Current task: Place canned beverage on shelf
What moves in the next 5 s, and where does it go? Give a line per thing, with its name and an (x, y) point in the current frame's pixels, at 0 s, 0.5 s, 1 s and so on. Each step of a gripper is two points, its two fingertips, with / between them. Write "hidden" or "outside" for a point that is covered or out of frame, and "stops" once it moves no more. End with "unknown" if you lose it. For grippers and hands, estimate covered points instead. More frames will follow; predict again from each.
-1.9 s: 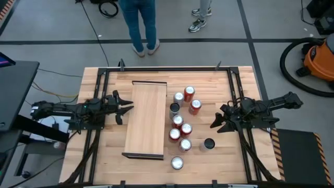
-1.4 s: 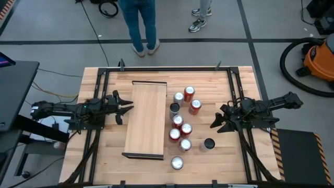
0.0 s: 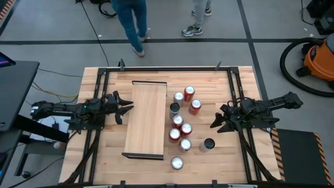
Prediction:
robot's left gripper: (133, 103)/(134, 107) (132, 100)/(132, 102) (124, 90)/(122, 90) (131, 81)/(131, 84) (147, 88)/(149, 93) (153, 89)/(156, 94) (153, 90)/(155, 95) (152, 85)/(155, 91) stops
robot's right gripper: (216, 132)/(210, 127) (212, 125)/(207, 119) (210, 101)/(208, 97) (214, 99)/(209, 95) (202, 101)/(204, 93) (192, 103)/(195, 93) (192, 108)/(193, 96) (195, 111)/(194, 98) (192, 110)/(196, 101) (192, 110)/(199, 103) (193, 109)/(199, 101)

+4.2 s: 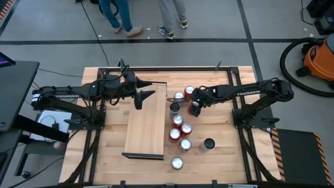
robot's left gripper: (152, 84)/(155, 91) (152, 83)/(155, 91) (152, 83)/(155, 91) (152, 84)/(155, 91) (153, 85)/(155, 93) (153, 86)/(155, 94) (153, 86)/(155, 93) (153, 85)/(155, 93) (151, 79)/(153, 87) (154, 75)/(157, 83) (162, 88)/(164, 95)
robot's right gripper: (192, 109)/(198, 101) (191, 109)/(198, 101) (193, 109)/(198, 100) (190, 112)/(194, 101) (189, 111)/(190, 98) (188, 102)/(193, 91) (193, 101)/(196, 89) (200, 105)/(202, 93) (196, 118)/(199, 107) (196, 118)/(198, 107) (192, 107)/(195, 96)

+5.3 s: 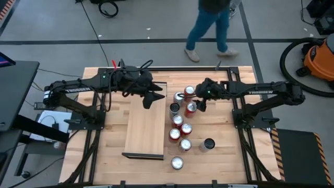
red soda can: (190, 110) (191, 113) (194, 120) (191, 114) (192, 112) (193, 111) (193, 110) (192, 106) (194, 100) (189, 103) (186, 104)
robot's left gripper: (162, 90)/(164, 97) (159, 77)/(162, 84) (156, 64)/(160, 70) (155, 64)/(159, 71) (156, 70)/(159, 78) (155, 72)/(158, 80) (157, 77)/(158, 85) (157, 83)/(158, 90) (171, 91)/(172, 100) (180, 94)/(181, 105) (185, 94)/(186, 106)
robot's right gripper: (193, 101)/(196, 91) (195, 109)/(198, 99) (199, 121)/(200, 110) (198, 113)/(201, 103) (193, 114)/(198, 105) (196, 117)/(202, 108) (196, 118)/(200, 109) (198, 114)/(200, 105) (199, 107)/(201, 96) (194, 111)/(194, 100) (192, 112)/(192, 102)

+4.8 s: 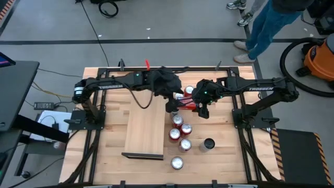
red soda can: (187, 104) (186, 105) (185, 107) (184, 107) (182, 107) (179, 97) (172, 89) (162, 88) (157, 89) (156, 89) (156, 91)
robot's left gripper: (183, 94)/(185, 105) (185, 97)/(186, 109) (184, 101)/(185, 113) (183, 103)/(183, 113) (179, 103)/(180, 112) (175, 90)/(176, 100) (168, 86)/(170, 94) (158, 84)/(161, 92) (154, 87)/(157, 95) (154, 87)/(157, 96) (155, 91)/(157, 99)
robot's right gripper: (192, 111)/(193, 101) (192, 113)/(192, 102) (190, 113)/(190, 102) (189, 113)/(190, 102) (187, 106)/(188, 92) (194, 99)/(196, 87) (180, 100)/(182, 88) (167, 97)/(169, 89) (161, 94)/(162, 89) (162, 90)/(163, 84) (162, 90)/(162, 85)

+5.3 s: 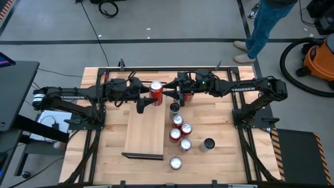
red soda can: (156, 93) (152, 91) (145, 91) (142, 91) (142, 92) (141, 91) (140, 88) stops
robot's left gripper: (154, 91)/(157, 99) (150, 88)/(153, 97) (142, 87)/(144, 96) (141, 88)/(142, 97) (140, 88)/(142, 98) (138, 83)/(142, 95) (133, 81)/(137, 93) (127, 79)/(133, 89) (129, 89)/(133, 95) (132, 99)/(135, 103) (134, 87)/(137, 94)
robot's right gripper: (162, 93)/(162, 87) (163, 95)/(163, 90) (164, 97)/(164, 91) (164, 96)/(164, 90) (164, 95)/(164, 90) (163, 96)/(164, 91) (163, 96)/(164, 91) (164, 96)/(164, 91) (172, 101)/(171, 95) (182, 101)/(182, 93) (186, 93)/(188, 82)

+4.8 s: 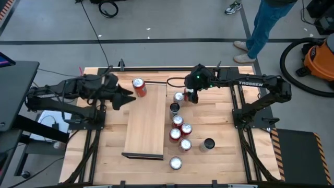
robot's left gripper: (133, 93)/(136, 98) (132, 79)/(136, 86) (132, 68)/(137, 78) (132, 66)/(137, 77) (131, 60)/(136, 70) (131, 56)/(137, 67) (133, 54)/(139, 67) (136, 58)/(140, 70) (144, 65)/(149, 76) (145, 59)/(152, 71) (148, 60)/(150, 70)
robot's right gripper: (183, 94)/(185, 84) (189, 93)/(192, 81) (189, 90)/(193, 80) (186, 93)/(188, 82) (189, 97)/(190, 87) (189, 96)/(194, 88) (189, 99)/(196, 92) (188, 99)/(193, 89) (191, 99)/(192, 88) (189, 97)/(198, 91) (191, 102)/(195, 92)

